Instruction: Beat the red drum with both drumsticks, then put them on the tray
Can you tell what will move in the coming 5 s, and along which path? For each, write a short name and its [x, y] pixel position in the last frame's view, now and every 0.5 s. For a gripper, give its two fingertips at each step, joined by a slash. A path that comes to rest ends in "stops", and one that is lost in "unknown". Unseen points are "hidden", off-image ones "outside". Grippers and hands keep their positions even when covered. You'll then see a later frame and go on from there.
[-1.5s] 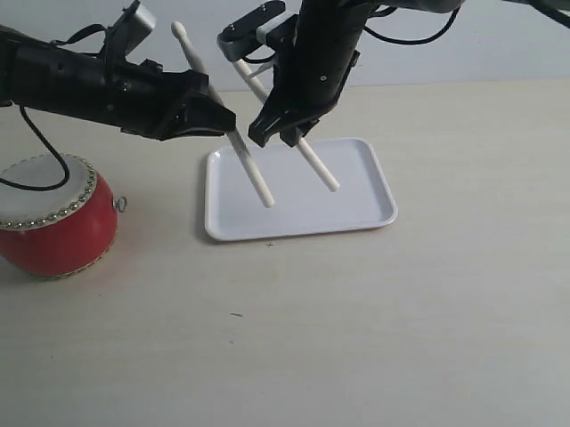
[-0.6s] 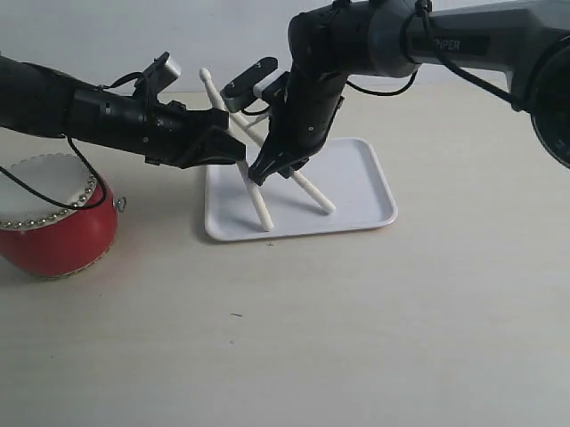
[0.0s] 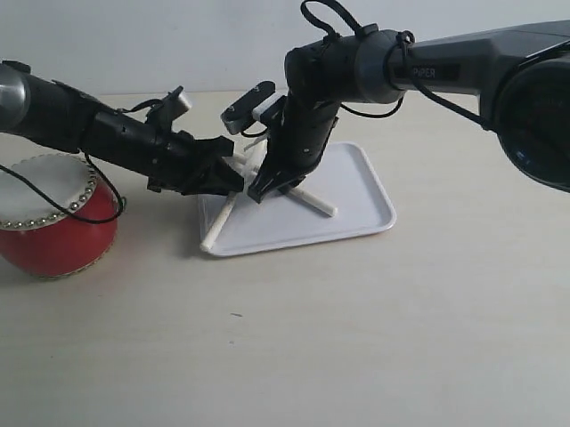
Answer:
white wooden drumstick: [235, 195] [243, 198] [251, 201] stops
robot's left gripper: [233, 195]/[241, 191] [237, 202]/[248, 196] [244, 157]/[260, 145] [243, 45]/[243, 45] outside outside outside outside outside outside outside
robot's right gripper: [286, 185]/[293, 178] [281, 192]/[298, 175] [280, 147]/[302, 128] [291, 82]/[291, 81] outside outside outside outside outside outside [559, 276]/[559, 276]

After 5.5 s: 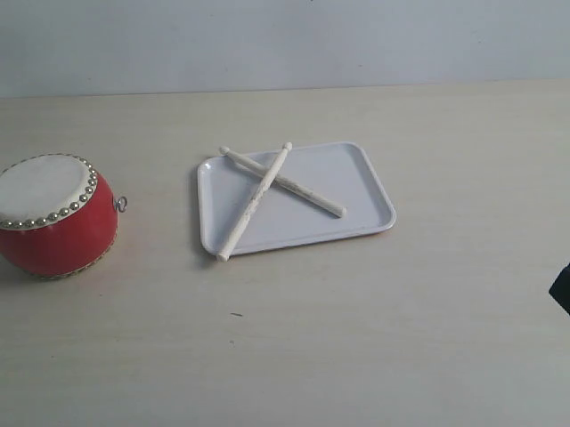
robot's right gripper: [559, 277]/[559, 276] [559, 277]/[559, 276] [559, 277]/[559, 276] [559, 277]/[559, 276] outside outside outside outside outside outside outside

